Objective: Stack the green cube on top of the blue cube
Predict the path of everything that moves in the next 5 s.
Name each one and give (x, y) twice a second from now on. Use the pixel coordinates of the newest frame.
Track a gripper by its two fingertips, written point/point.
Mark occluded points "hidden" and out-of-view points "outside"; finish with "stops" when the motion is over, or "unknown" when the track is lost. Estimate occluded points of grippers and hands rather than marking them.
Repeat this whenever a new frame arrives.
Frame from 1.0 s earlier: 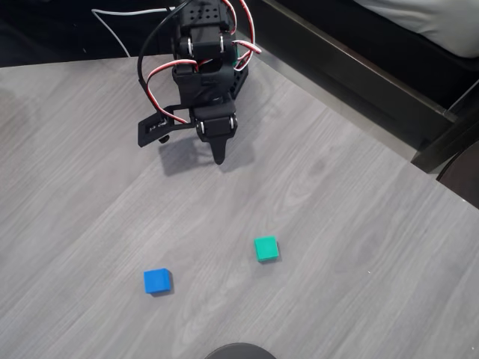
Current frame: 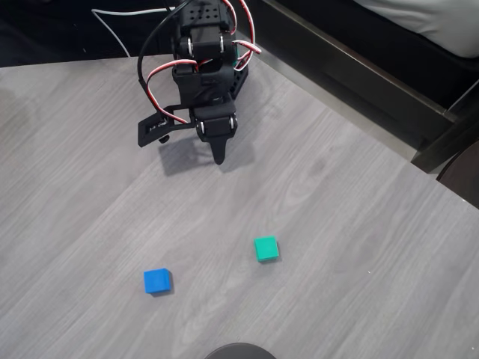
gripper: (217, 159)/(217, 159) (217, 159)/(217, 159) (217, 159)/(217, 159) (217, 159)/(217, 159) (217, 159)/(217, 159) (219, 159)/(219, 159) (216, 163)/(216, 163) (240, 202)/(243, 236) (256, 217)/(261, 261) (258, 232)/(260, 249) (234, 245)/(236, 258)

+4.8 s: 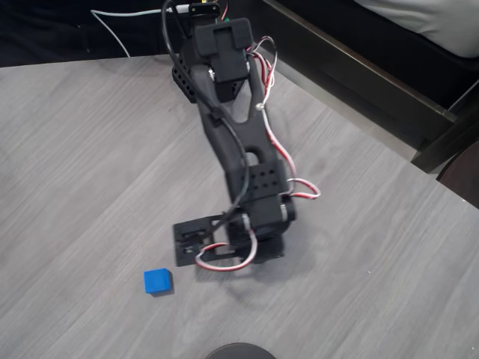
green cube: hidden (191, 254) (156, 260) (149, 266) (150, 271) (151, 275) (154, 278) stops
gripper: (253, 239)/(255, 251) (186, 248)/(186, 261) (150, 252)/(149, 266) (148, 261)/(146, 275) (148, 267)/(147, 280) (150, 270)/(149, 283) (152, 271)/(151, 289) (156, 270)/(156, 295) (153, 260)/(151, 286) (149, 249)/(147, 276) (183, 158)/(183, 158)

